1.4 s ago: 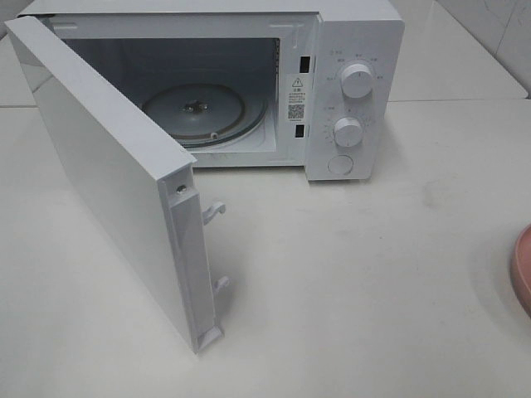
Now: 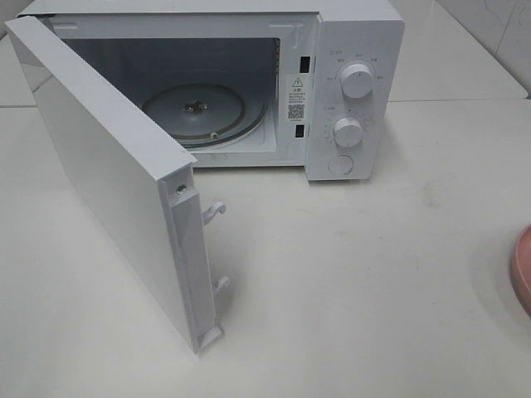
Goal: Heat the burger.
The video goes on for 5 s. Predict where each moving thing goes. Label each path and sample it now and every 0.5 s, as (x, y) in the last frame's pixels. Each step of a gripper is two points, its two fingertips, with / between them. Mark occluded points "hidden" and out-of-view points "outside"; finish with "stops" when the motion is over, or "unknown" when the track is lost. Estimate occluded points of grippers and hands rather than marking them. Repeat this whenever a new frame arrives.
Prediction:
white microwave door: (121, 177) (121, 177) (121, 177) (121, 177) (121, 177) (121, 177) (121, 177) (121, 177) (124, 175) (162, 139) (171, 120)
black robot gripper: outside outside outside outside outside outside outside (9, 158)/(27, 201) (60, 144)/(74, 187) (121, 130)/(136, 169) (164, 117)/(185, 149)

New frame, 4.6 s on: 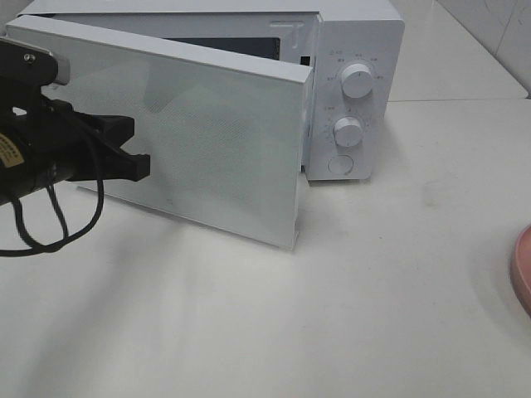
white microwave door: (171, 130) (171, 117) (172, 104) (172, 99) stops
black robot gripper: (133, 127)/(149, 166) (172, 115)/(193, 145) (211, 103)/(238, 124) (242, 101)/(271, 120) (219, 99)/(245, 112) (206, 146)/(221, 178) (143, 192)/(153, 237) outside outside outside outside

